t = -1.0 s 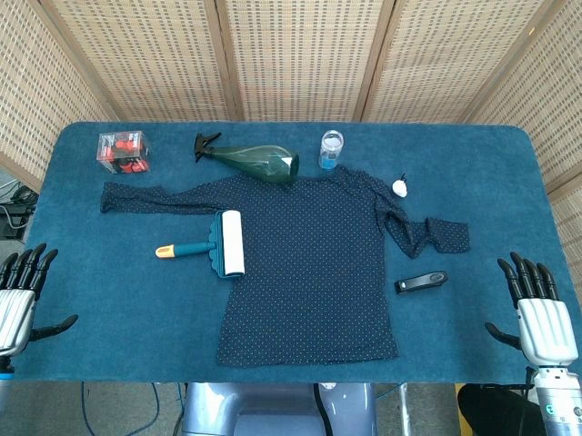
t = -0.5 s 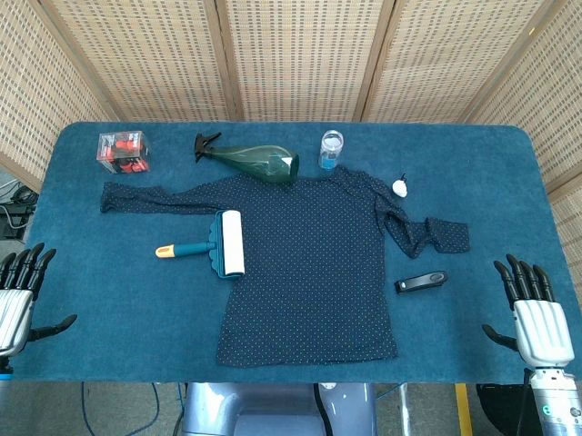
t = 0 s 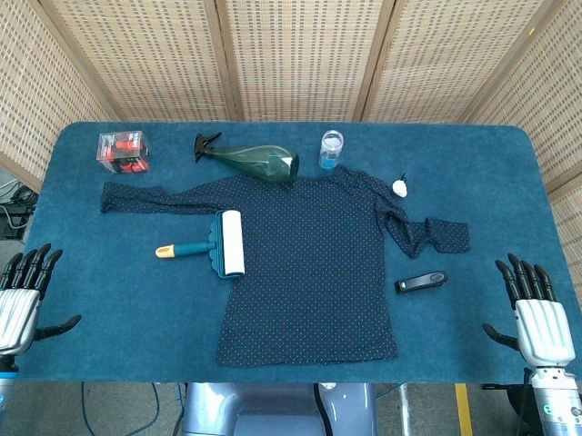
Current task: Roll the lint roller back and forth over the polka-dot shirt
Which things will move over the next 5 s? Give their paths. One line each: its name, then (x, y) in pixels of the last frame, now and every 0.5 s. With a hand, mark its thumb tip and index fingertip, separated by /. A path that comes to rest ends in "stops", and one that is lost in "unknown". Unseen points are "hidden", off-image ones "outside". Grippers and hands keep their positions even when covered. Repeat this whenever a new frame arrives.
teal lint roller: (209, 245) (209, 245) (209, 245) (209, 245) (209, 245) (209, 245) (211, 245) (218, 245) (227, 251) (240, 256) (269, 255)
left robot hand: (81, 316)/(62, 251) (87, 305)/(71, 240) (116, 275)/(109, 239) (146, 259)/(144, 238) (168, 258)/(166, 238) (176, 259)/(174, 241) (180, 260)/(179, 242) (185, 258)/(185, 240) (193, 260)/(195, 243) (207, 263)/(209, 246) (237, 263)/(240, 247)
right robot hand: (483, 324)/(497, 260) (477, 326)/(488, 263) (479, 325)/(492, 261) (481, 323)/(497, 259) (483, 321)/(500, 258) (485, 321)/(504, 256) (488, 319)/(509, 254) (488, 319)/(511, 253) (491, 318)/(515, 253) (492, 317)/(516, 253) (488, 319)/(509, 255)

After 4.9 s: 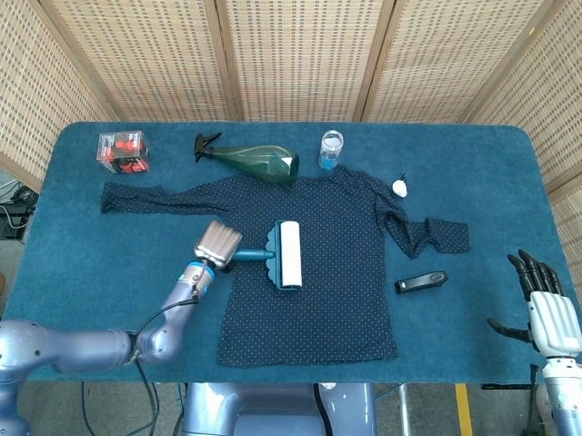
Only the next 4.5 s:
teal lint roller: (266, 255) (282, 256) (245, 253) (230, 251) (264, 259) (270, 262) (239, 256) (207, 251) (193, 251) (189, 252)
left robot hand: (234, 263)/(236, 247) (250, 263)/(254, 248) (213, 260)/(217, 243) (198, 258)/(201, 241) (231, 266)/(235, 250) (238, 269)/(242, 253) (206, 263)/(210, 246) (175, 259)/(178, 242) (158, 257)/(161, 219) (151, 254)/(155, 197)
right robot hand: (487, 319)/(508, 255) (491, 317)/(514, 253) (485, 320)/(505, 255) (480, 321)/(499, 258) (479, 323)/(497, 259) (479, 323)/(497, 258) (476, 324)/(492, 260) (472, 326)/(485, 262) stops

